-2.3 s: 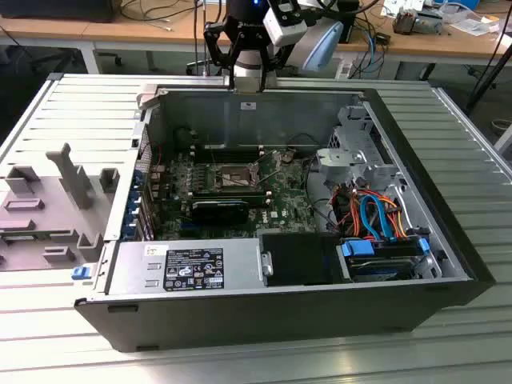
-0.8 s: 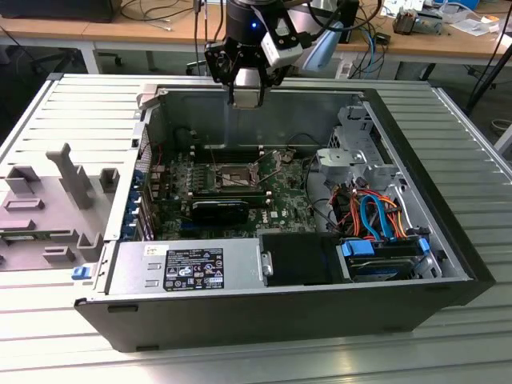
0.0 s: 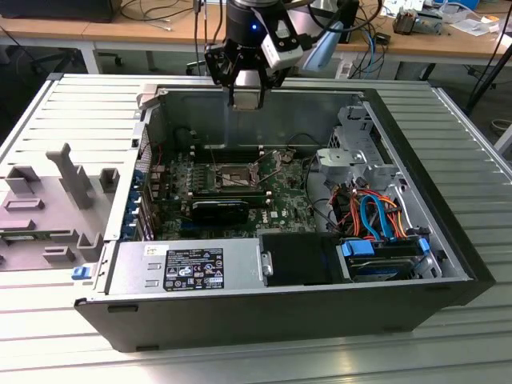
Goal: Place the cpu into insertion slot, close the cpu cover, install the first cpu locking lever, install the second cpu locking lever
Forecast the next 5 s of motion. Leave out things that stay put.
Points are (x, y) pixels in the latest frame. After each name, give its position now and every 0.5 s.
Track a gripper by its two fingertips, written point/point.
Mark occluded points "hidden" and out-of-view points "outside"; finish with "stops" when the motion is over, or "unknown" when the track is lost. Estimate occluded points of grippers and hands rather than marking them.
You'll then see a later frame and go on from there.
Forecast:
gripper: (258, 105)/(233, 104) (258, 106)/(233, 106) (258, 108)/(233, 107) (258, 109)/(233, 109) (258, 110)/(233, 109) (258, 111)/(233, 110) (258, 111)/(233, 110) (258, 112)/(233, 111) (258, 114)/(233, 113) stops

